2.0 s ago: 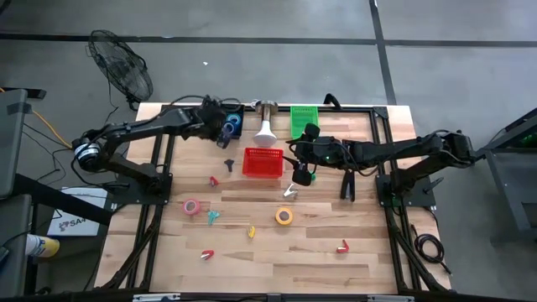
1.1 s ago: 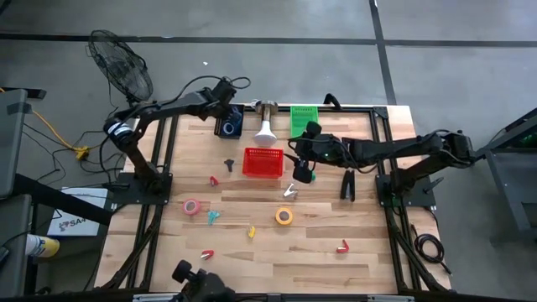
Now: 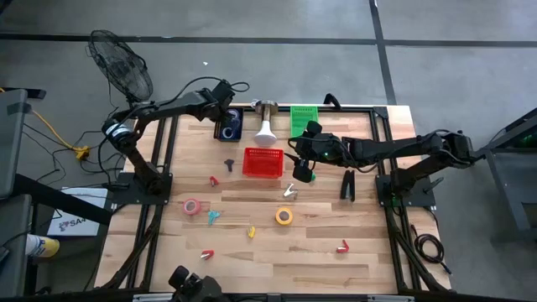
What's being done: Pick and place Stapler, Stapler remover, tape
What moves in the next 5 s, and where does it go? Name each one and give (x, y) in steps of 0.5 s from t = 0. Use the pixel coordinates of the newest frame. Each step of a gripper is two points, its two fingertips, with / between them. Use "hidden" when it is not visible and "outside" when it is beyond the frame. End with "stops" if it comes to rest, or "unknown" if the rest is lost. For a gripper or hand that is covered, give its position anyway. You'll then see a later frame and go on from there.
pink tape roll: (191, 206) (191, 206) (191, 206) (191, 206) hidden hidden hidden hidden hidden (232, 117) (231, 114)
robot's left gripper: (219, 115)/(225, 119) (210, 138)/(216, 144) (197, 170)/(204, 174) (194, 192)/(201, 196) (190, 206)/(198, 209) (191, 207)/(199, 211) (194, 209)/(200, 212) (198, 208)/(199, 208) (200, 160)/(201, 161) (230, 123)/(230, 123) (241, 123)/(242, 123)
robot's right gripper: (284, 154)/(288, 141) (286, 155)/(289, 142) (286, 158)/(289, 145) (287, 158)/(290, 146) (287, 160)/(289, 148) (288, 162)/(291, 150) (288, 171)/(290, 158) stops

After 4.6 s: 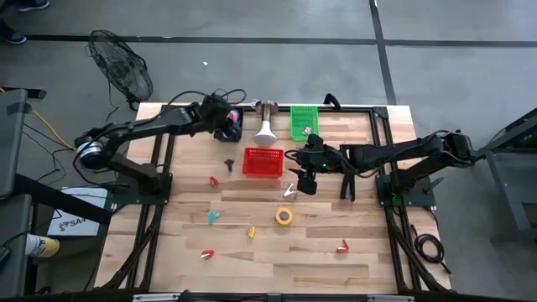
robot's left gripper: (234, 122)/(234, 122) (240, 122)/(241, 123) (231, 115)/(231, 115) (230, 111)/(230, 112) (232, 114)/(233, 115) (232, 116)/(232, 117) (231, 116)/(233, 118) (228, 115)/(233, 118) (229, 115)/(233, 119) (224, 121)/(229, 125) (220, 119)/(225, 123)
robot's right gripper: (289, 170)/(292, 158) (289, 170)/(292, 158) (289, 169)/(292, 157) (289, 168)/(293, 155) (289, 168)/(293, 156) (289, 168)/(293, 156) (290, 168)/(293, 156) (289, 173)/(292, 161) (294, 207)/(292, 194) (287, 227)/(284, 214) (285, 230)/(283, 218)

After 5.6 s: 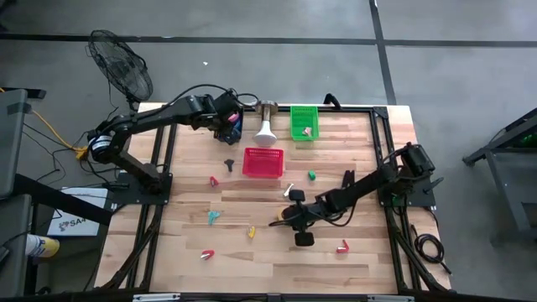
yellow tape roll: (284, 216) (282, 208) (279, 180) (279, 166) (278, 159) (277, 159) (278, 159) (276, 156) (264, 140) (252, 124) hidden
robot's left gripper: (223, 121)/(227, 125) (229, 121)/(234, 126) (264, 134)/(264, 140) (279, 146)/(276, 153) (279, 149)/(276, 156) (282, 147)/(278, 155) (283, 150)/(281, 155) (284, 151)/(283, 152) (281, 132)/(281, 134) (241, 117)/(242, 118) (230, 116)/(231, 117)
robot's right gripper: (285, 225)/(285, 221) (281, 220)/(281, 219) (280, 188)/(280, 187) (281, 175)/(281, 173) (279, 170)/(279, 168) (277, 169)/(277, 166) (277, 171)/(277, 168) (277, 171)/(277, 168) (282, 161)/(286, 149) (288, 157)/(293, 145) (288, 159)/(293, 147)

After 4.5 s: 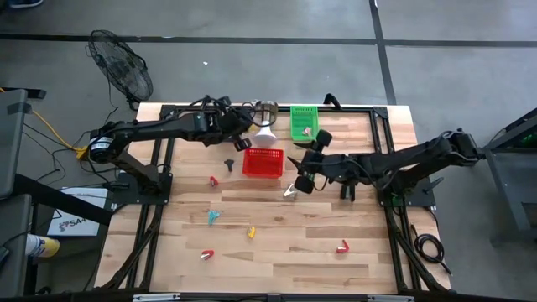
yellow tape roll: (252, 124) hidden hidden hidden hidden hidden hidden hidden hidden hidden (227, 129)
robot's left gripper: (241, 117)/(242, 118) (230, 116)/(231, 117) (222, 120)/(223, 121) (221, 123)/(222, 124) (222, 125)/(222, 125) (220, 124)/(224, 126) (220, 123)/(224, 126) (213, 124)/(217, 128) (207, 130)/(212, 135) (193, 151)/(199, 154) (206, 163)/(211, 165)
robot's right gripper: (288, 157)/(293, 145) (288, 159)/(293, 147) (289, 159)/(294, 147) (289, 159)/(294, 147) (288, 160)/(293, 149) (288, 160)/(293, 149) (290, 161)/(294, 149) (296, 160)/(302, 149) (302, 160)/(307, 150) stops

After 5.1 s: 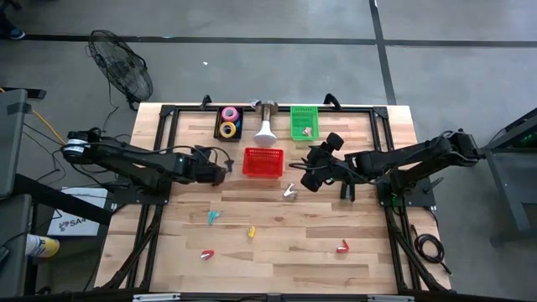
black staple remover: (229, 164) (229, 164) (229, 164) (229, 164) hidden hidden hidden hidden hidden (255, 186) (258, 188)
robot's left gripper: (208, 163)/(214, 165) (217, 167)/(222, 169) (222, 167)/(227, 170) (225, 166)/(236, 170) (226, 165)/(236, 168) (227, 165)/(233, 167) (229, 168)/(230, 169) (230, 176)/(230, 177) (243, 183)/(243, 184) (254, 185)/(254, 187) (256, 188)/(255, 189)
robot's right gripper: (302, 159)/(309, 148) (302, 159)/(309, 148) (303, 160)/(309, 150) (303, 160)/(309, 150) (303, 160)/(309, 150) (303, 160)/(309, 150) (300, 166)/(305, 155) (281, 186)/(281, 174) (267, 199)/(265, 186) (266, 205)/(262, 193) (265, 199)/(261, 189)

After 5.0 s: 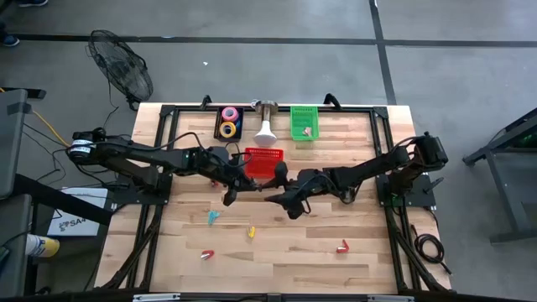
black staple remover: (258, 188) (260, 188) (262, 187) (262, 184) (261, 182) (261, 183) (262, 185) (261, 185) (261, 183) (262, 181) (266, 173)
robot's left gripper: (256, 188)/(255, 189) (257, 188)/(257, 190) (259, 188)/(258, 189) (259, 183)/(259, 185) (259, 182)/(259, 183) (260, 184)/(260, 186) (260, 186)/(260, 187) (260, 187)/(260, 188) (261, 183)/(261, 185) (261, 181)/(261, 183) (261, 175)/(261, 185)
robot's right gripper: (265, 199)/(261, 189) (264, 196)/(260, 186) (263, 196)/(260, 185) (263, 192)/(261, 182) (263, 190)/(262, 184) (263, 186)/(263, 184) (264, 186)/(263, 184) (263, 185)/(263, 185) (264, 184)/(264, 184) stops

